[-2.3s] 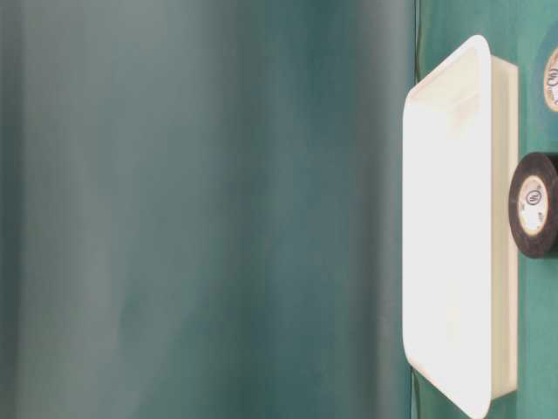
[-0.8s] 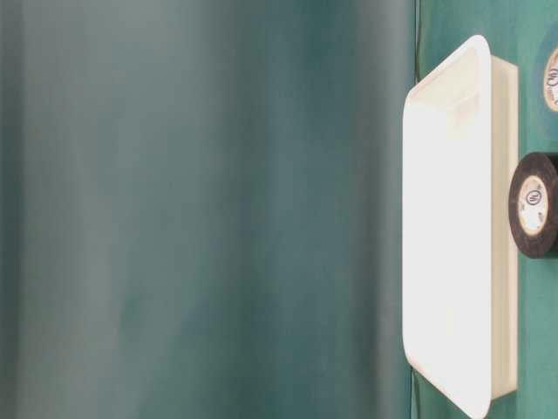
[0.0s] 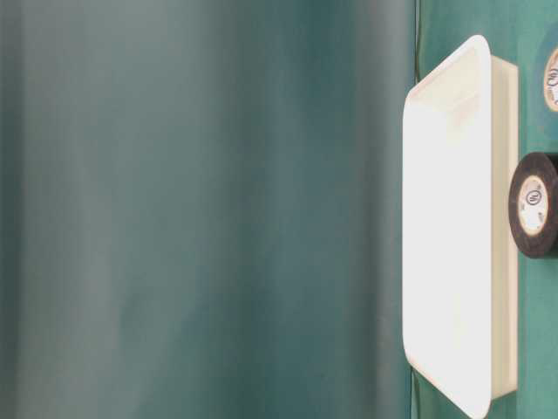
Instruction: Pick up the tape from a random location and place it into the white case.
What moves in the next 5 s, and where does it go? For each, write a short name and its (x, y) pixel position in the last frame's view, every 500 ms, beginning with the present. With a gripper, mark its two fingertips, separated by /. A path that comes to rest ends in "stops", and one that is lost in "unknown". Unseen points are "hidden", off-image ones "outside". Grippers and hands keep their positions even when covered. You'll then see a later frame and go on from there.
black gripper: outside outside (129, 328)/(151, 317) (127, 233)/(145, 237) (131, 203)/(148, 211) (171, 207)/(183, 217) (210, 214)/(217, 224) (211, 225)/(216, 229) (211, 225)/(217, 229) (240, 220)/(246, 229) (400, 213)/(406, 219)

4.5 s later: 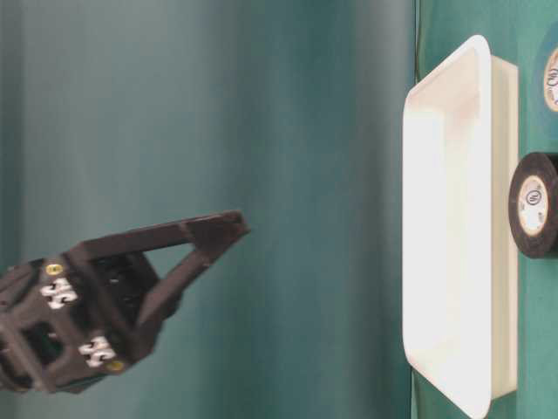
black tape roll: (543, 205) (543, 205) (543, 205) (543, 205) (543, 205) (544, 207) (548, 215) (530, 217) (437, 220) (286, 241) (186, 254)
black gripper: (242, 220)/(248, 229) (405, 213)/(412, 218) (499, 200)/(480, 205) (532, 202)/(514, 206) (556, 204)/(541, 206) (556, 206)/(546, 207) (556, 215)/(556, 214) (551, 214)/(540, 214) (471, 216)/(449, 218) (308, 242)/(296, 242) (201, 254)/(192, 255)

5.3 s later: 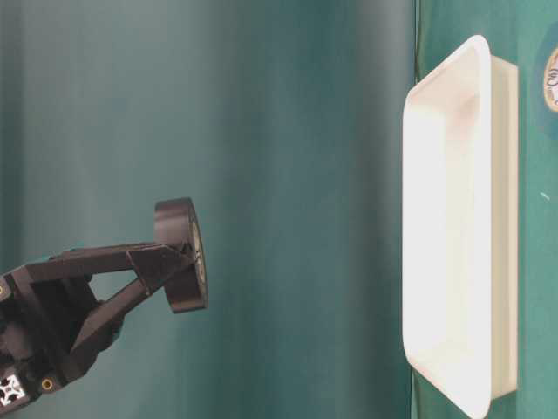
black tape roll: (181, 255) (182, 255) (182, 255) (189, 259) (192, 268) (191, 269) (189, 256) (203, 247) (268, 252) (366, 254) (414, 251)
black gripper: (194, 258)/(187, 258) (194, 257)/(187, 257) (195, 257)/(187, 257) (201, 255)/(193, 256) (203, 258)/(196, 260) (201, 257)/(194, 260) (198, 243)/(191, 247) (212, 234)/(205, 237) (279, 238)/(271, 241) (383, 240)/(372, 243) (435, 238)/(422, 239)

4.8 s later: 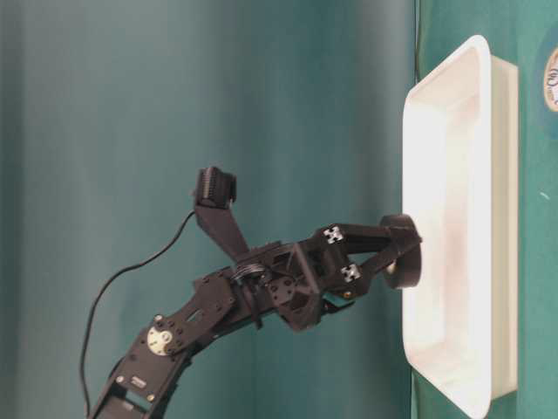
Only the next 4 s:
black tape roll: (400, 251) (435, 251) (457, 244) (463, 242) stops
black gripper: (420, 238)/(408, 240) (458, 237)/(444, 237) (464, 229)/(449, 234) (465, 228)/(450, 234) (386, 239)/(368, 256) (331, 250)/(317, 267) (319, 250)/(306, 268) (312, 249)/(300, 268) (306, 249)/(295, 267)

